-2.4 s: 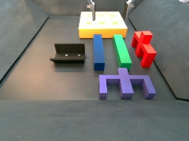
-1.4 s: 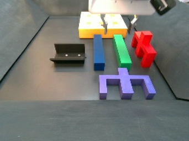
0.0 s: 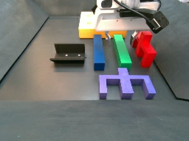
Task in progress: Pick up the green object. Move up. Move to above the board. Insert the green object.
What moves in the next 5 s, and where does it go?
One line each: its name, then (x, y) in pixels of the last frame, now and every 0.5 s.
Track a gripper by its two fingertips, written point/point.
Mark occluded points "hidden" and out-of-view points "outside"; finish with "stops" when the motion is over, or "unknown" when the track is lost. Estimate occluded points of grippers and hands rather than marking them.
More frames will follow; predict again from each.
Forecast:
green bar: (122, 51) (121, 51) (121, 51) (121, 50) (122, 49) (124, 47) (127, 33) hidden hidden hidden hidden
gripper: (110, 45)/(130, 44) (109, 48)/(129, 47) (112, 48)/(125, 48) (116, 47)/(125, 47) (116, 45)/(125, 44) (117, 43)/(126, 43) (120, 33)/(129, 32) outside outside outside outside

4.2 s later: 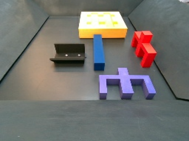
green bar: hidden hidden hidden hidden (107, 4) (110, 11) (111, 15) (110, 17) stops
gripper: outside outside outside outside outside (107, 8)/(114, 8) (107, 13)/(114, 13) (105, 13)/(112, 13) stops

